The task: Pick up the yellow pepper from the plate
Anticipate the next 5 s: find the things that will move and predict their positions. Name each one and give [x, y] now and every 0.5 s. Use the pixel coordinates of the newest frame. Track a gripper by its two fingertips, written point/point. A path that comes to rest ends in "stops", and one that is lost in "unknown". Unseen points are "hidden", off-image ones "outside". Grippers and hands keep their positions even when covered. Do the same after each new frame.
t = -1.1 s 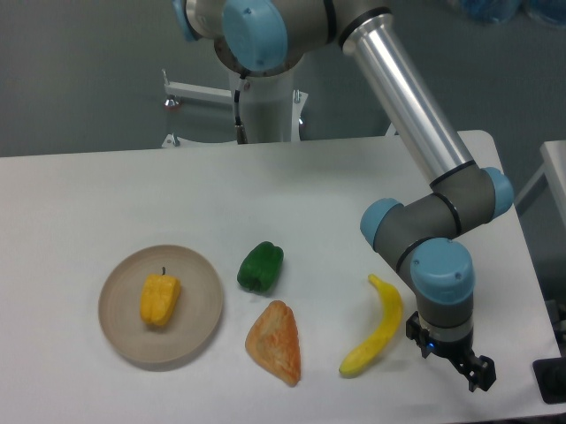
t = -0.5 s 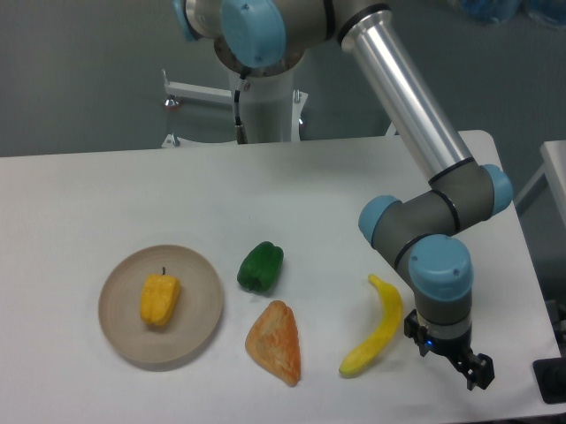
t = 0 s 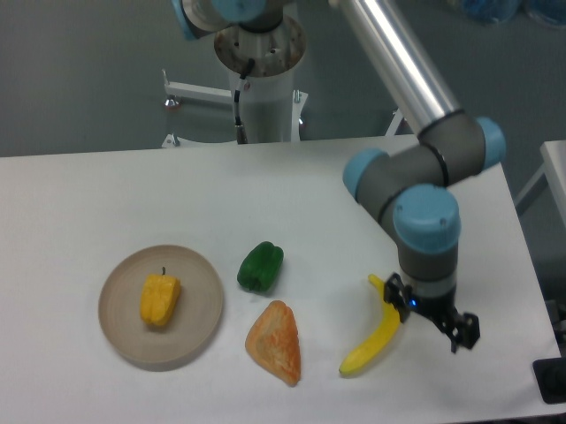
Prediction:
yellow bell pepper: [160, 299] [160, 299] [160, 299] [160, 299] [160, 299] [160, 299] [160, 299] [160, 299] [160, 300] [181, 299] [269, 284]
gripper: [458, 356]/[411, 327] [392, 299]/[338, 286] [262, 290]/[211, 277] [195, 280]/[147, 266] [182, 281]/[136, 266] [184, 291]/[138, 276] [183, 292]/[142, 279] [181, 292]/[144, 281] [174, 292]/[151, 285] [185, 292]/[162, 285] [284, 276]/[261, 268]

